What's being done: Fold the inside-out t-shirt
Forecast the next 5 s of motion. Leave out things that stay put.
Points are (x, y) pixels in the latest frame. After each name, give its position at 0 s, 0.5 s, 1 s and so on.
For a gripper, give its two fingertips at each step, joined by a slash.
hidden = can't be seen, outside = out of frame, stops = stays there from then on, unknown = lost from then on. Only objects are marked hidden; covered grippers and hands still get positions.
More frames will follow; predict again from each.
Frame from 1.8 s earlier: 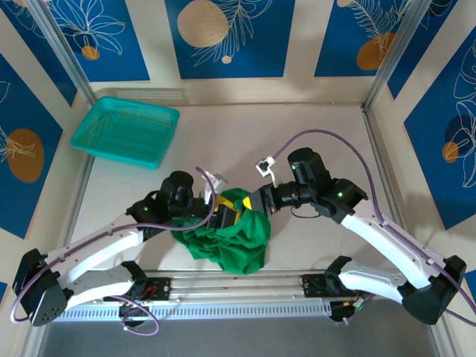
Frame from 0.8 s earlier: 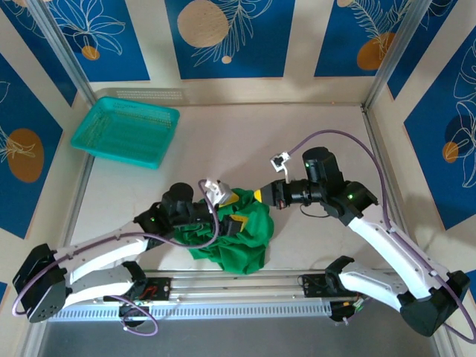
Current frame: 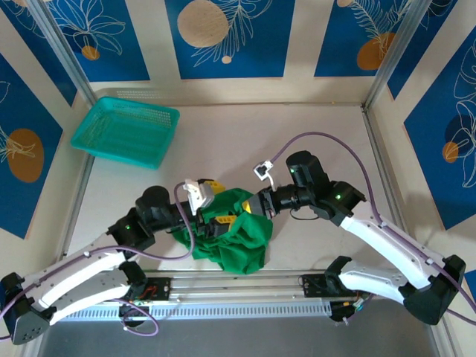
robot's left gripper: (225, 190)/(236, 216) (232, 193)/(243, 213) (219, 185)/(231, 207) (230, 191)/(237, 211) (233, 192)/(243, 208) (222, 196)/(237, 206) (202, 204)/(219, 213) (220, 198)/(233, 215) (227, 190)/(239, 205) (217, 195)/(229, 202) (221, 204)/(229, 206)
robot's right gripper: (244, 205)/(244, 205) (239, 209)/(240, 209) (240, 208)/(240, 208) (239, 205)/(239, 205) (237, 206)/(237, 206) (261, 189)/(261, 189) (273, 188)/(273, 188) (271, 205)/(271, 204) (277, 208)/(277, 208) (279, 199)/(279, 199) (279, 201)/(279, 201)

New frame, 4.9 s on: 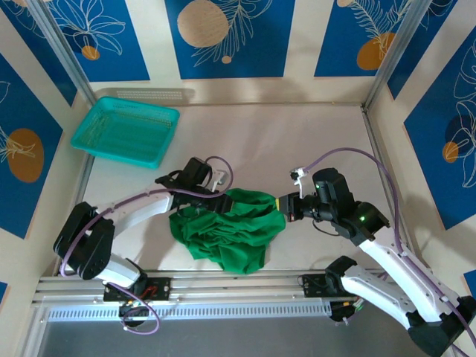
green t-shirt: (231, 229) (230, 230) (231, 228) (233, 218) (235, 209) (251, 184) (270, 153) (253, 86) (262, 133) (262, 123) (250, 101)
robot's left gripper: (221, 204)/(230, 206) (227, 207)/(228, 207) (223, 206)/(223, 206) (221, 208)/(221, 208) (212, 162)/(212, 162) (177, 116)/(177, 116) (224, 61)/(225, 61) (202, 49)/(203, 50) (181, 87)/(181, 88) (194, 52)/(195, 52) (191, 51)/(191, 51)
robot's right gripper: (278, 200)/(279, 200) (282, 202)/(282, 202) (281, 225)/(288, 225) (278, 223)/(285, 223) (291, 181)/(292, 181) (341, 120)/(342, 120) (320, 69)/(320, 69) (325, 60)/(325, 60) (343, 78)/(343, 78) (308, 48)/(308, 48) (313, 49)/(313, 49)

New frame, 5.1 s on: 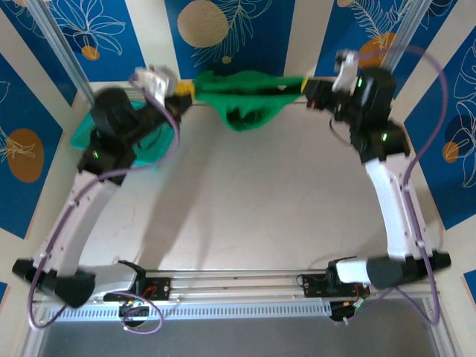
green t-shirt: (248, 96) (250, 162) (250, 163) (251, 169) (251, 190) (251, 190) (251, 190) (251, 189) (251, 189) (251, 195) (252, 199)
robot's left gripper: (193, 86)/(193, 86) (207, 217)/(215, 222) (217, 195)/(229, 195) (221, 218)/(225, 218) (216, 255)/(224, 259) (211, 211)/(229, 216) (238, 206)/(238, 206) (239, 196)/(250, 208) (246, 187)/(251, 193) (252, 191)/(252, 191) (250, 198)/(250, 198)
robot's right gripper: (307, 80)/(307, 80) (277, 225)/(286, 226) (250, 184)/(264, 186) (277, 206)/(277, 206) (288, 209)/(297, 210) (266, 216)/(275, 215) (270, 204)/(271, 204) (278, 197)/(279, 198) (278, 195)/(278, 195) (281, 203)/(284, 203) (251, 229)/(258, 224)

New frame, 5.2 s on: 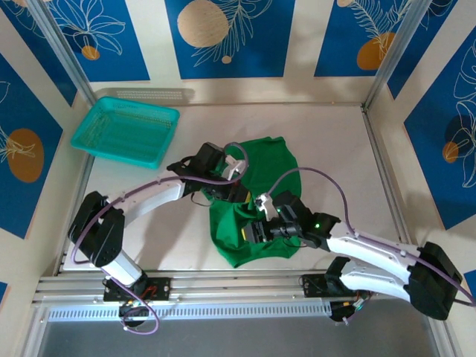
robot's left gripper: (249, 199)/(249, 199) (248, 200)/(248, 200) (243, 200)/(247, 200) (241, 192)/(242, 193) (236, 202)/(242, 210) (249, 215)/(250, 216) (249, 216)/(249, 217) (252, 216)/(252, 216) (245, 208)/(245, 208) stops
robot's right gripper: (244, 231)/(254, 226) (248, 206)/(257, 204) (254, 206)/(254, 206) (251, 209)/(251, 209) (263, 205)/(263, 205) (266, 211)/(266, 211) (277, 209)/(285, 211) (270, 210)/(280, 211) (270, 202)/(271, 202) (288, 212)/(296, 214) (270, 215)/(280, 216)

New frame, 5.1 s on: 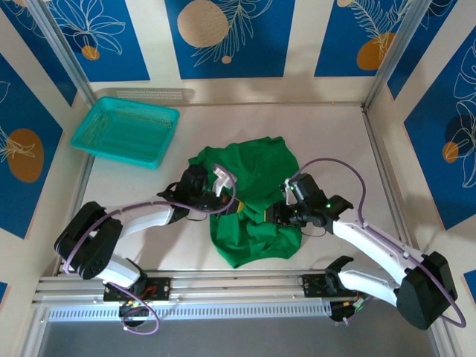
robot's left gripper: (243, 206)/(243, 206) (245, 206)/(245, 206) (238, 202)/(243, 207) (246, 190)/(252, 197) (249, 192)/(254, 199) (246, 190)/(255, 199) (249, 191)/(260, 197) (255, 192)/(256, 192) (249, 193)/(249, 193) stops
robot's right gripper: (268, 217)/(277, 218) (261, 203)/(269, 204) (270, 196)/(279, 200) (269, 199)/(279, 204) (266, 189)/(275, 194) (257, 184)/(262, 189) (253, 178)/(257, 184) (251, 180)/(256, 186) (255, 200)/(264, 201) (250, 201)/(259, 199) (246, 206)/(254, 201)

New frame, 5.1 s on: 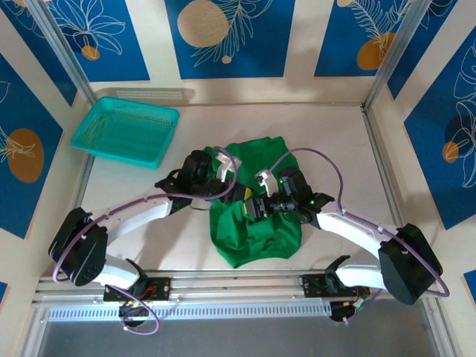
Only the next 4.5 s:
robot's left gripper: (249, 192)/(249, 192) (248, 191)/(248, 191) (238, 188)/(238, 188) (236, 194)/(236, 194) (235, 198)/(235, 199) (233, 199)/(233, 199) (231, 195)/(231, 195) stops
robot's right gripper: (245, 205)/(254, 200) (241, 208)/(243, 204) (245, 220)/(245, 220) (243, 218)/(243, 218) (230, 242)/(231, 239) (233, 236)/(237, 226) (236, 234)/(244, 225) (234, 237)/(245, 235) (229, 233)/(237, 233) (241, 229)/(241, 229)

